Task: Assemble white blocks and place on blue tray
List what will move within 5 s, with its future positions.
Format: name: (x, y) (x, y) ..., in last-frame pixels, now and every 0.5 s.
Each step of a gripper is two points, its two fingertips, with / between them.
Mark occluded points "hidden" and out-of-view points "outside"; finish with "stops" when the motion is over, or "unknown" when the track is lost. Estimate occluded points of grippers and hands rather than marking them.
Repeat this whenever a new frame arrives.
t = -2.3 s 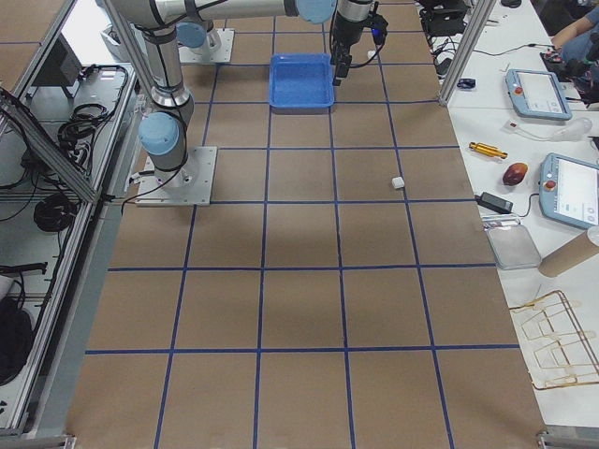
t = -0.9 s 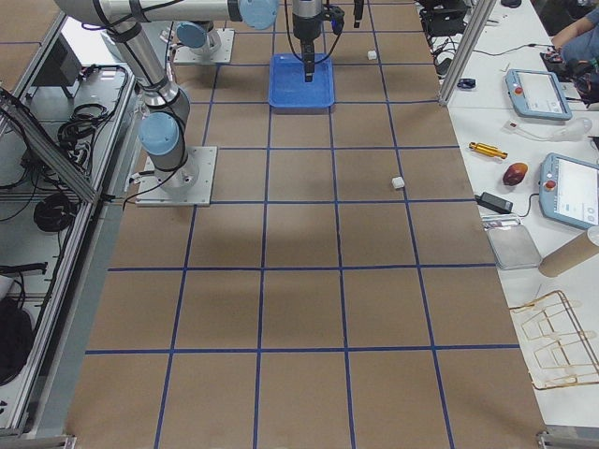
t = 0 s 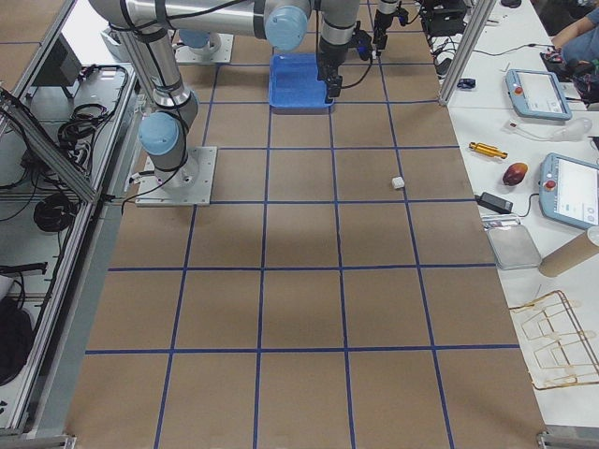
small white block: (372, 55) hidden hidden (344, 55) (333, 60) (314, 69) (305, 75) (298, 81) stops
robot's left gripper: (375, 46)/(378, 57) (370, 50)/(374, 60) (371, 54)/(372, 58) (358, 54)/(359, 59) (327, 57)/(327, 62) (310, 68)/(310, 73) (300, 74)/(300, 79) (298, 78)/(298, 83) (296, 74)/(298, 85) (309, 57)/(310, 69) (303, 51)/(305, 62)
robot's right gripper: (322, 82)/(329, 103) (350, 106)/(365, 129) (369, 132)/(393, 147) (379, 153)/(406, 162) (388, 168)/(415, 173) (393, 179)/(420, 180) (391, 187)/(416, 185) (389, 187)/(413, 185) (388, 187)/(410, 185) (389, 186)/(407, 184) (392, 184)/(402, 183)

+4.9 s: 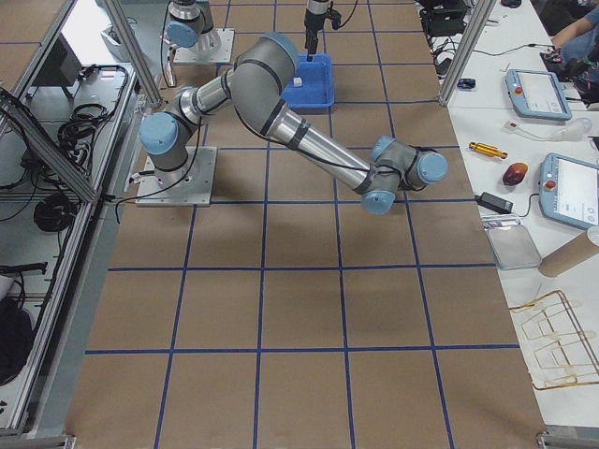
robot's left gripper: (305, 51)/(307, 61) (300, 57)/(302, 66) (297, 67)/(299, 74) (298, 71)/(299, 72) (297, 73)/(297, 73) stops
robot's right gripper: (392, 185)/(402, 184) (391, 176)/(401, 176) (381, 132)/(390, 133) (360, 108)/(369, 109) (333, 102)/(342, 103) (313, 92)/(322, 92) (302, 88)/(310, 88) (300, 90)/(308, 90) (298, 90)/(306, 90) stops

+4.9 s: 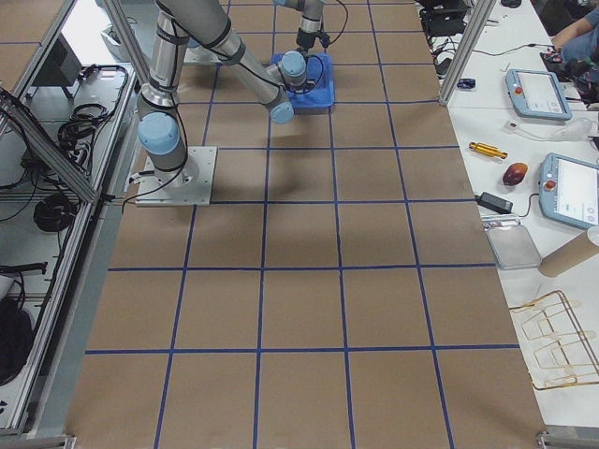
robot's left gripper: (298, 76)/(298, 76) (298, 76)/(298, 76) (298, 76)/(298, 76) (299, 78)/(299, 78) (298, 80)/(298, 80) (298, 80)/(298, 80) (306, 72)/(306, 72) (314, 45)/(314, 45) (316, 1)/(316, 2) outside outside
robot's right gripper: (295, 90)/(303, 90) (294, 89)/(302, 89) (291, 88)/(306, 88) (289, 85)/(308, 88) (292, 79)/(311, 85) (299, 71)/(317, 81) (304, 66)/(320, 81) (313, 67)/(324, 87) (309, 78)/(317, 97) (309, 68)/(311, 87) (310, 62)/(308, 82)

